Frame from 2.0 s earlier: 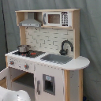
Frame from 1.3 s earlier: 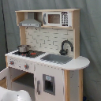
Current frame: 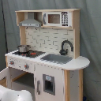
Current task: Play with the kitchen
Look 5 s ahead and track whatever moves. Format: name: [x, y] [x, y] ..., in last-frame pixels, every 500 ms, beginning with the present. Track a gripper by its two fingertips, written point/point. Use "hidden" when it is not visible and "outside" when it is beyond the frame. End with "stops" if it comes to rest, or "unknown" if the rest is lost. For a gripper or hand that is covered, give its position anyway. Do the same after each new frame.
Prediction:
white oven door with window: [0, 86] [0, 86] [0, 86] [1, 87] [1, 87] [1, 87] [2, 87] [7, 88] [12, 89] [18, 88] [20, 86]
white robot gripper: outside outside outside outside outside outside outside [5, 84]/[5, 88] [12, 84]/[12, 88] [21, 83]/[21, 87] [25, 81]/[26, 86]

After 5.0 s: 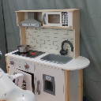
white robot gripper: [25, 81]/[26, 86] [24, 81]/[24, 86] [22, 81]/[21, 86] [21, 81]/[21, 87] [18, 78]/[19, 86] [14, 74]/[15, 83] [10, 69]/[12, 79] [6, 65]/[10, 75] [4, 61]/[9, 72] [5, 60]/[10, 69] [6, 60]/[12, 68]

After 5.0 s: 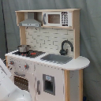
white robot gripper: [6, 60]/[12, 68] [7, 60]/[12, 69] [8, 60]/[12, 69] [9, 60]/[13, 69] [10, 59]/[15, 68] [11, 59]/[15, 68] [12, 59]/[16, 68] [12, 59]/[16, 67] [12, 60]/[14, 64] [11, 60]/[14, 64] [11, 60]/[14, 64]

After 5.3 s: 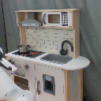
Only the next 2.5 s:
white robot gripper: [11, 60]/[14, 64] [10, 61]/[14, 63] [10, 62]/[14, 63] [10, 62]/[14, 62] [9, 62]/[14, 62] [7, 62]/[12, 63]

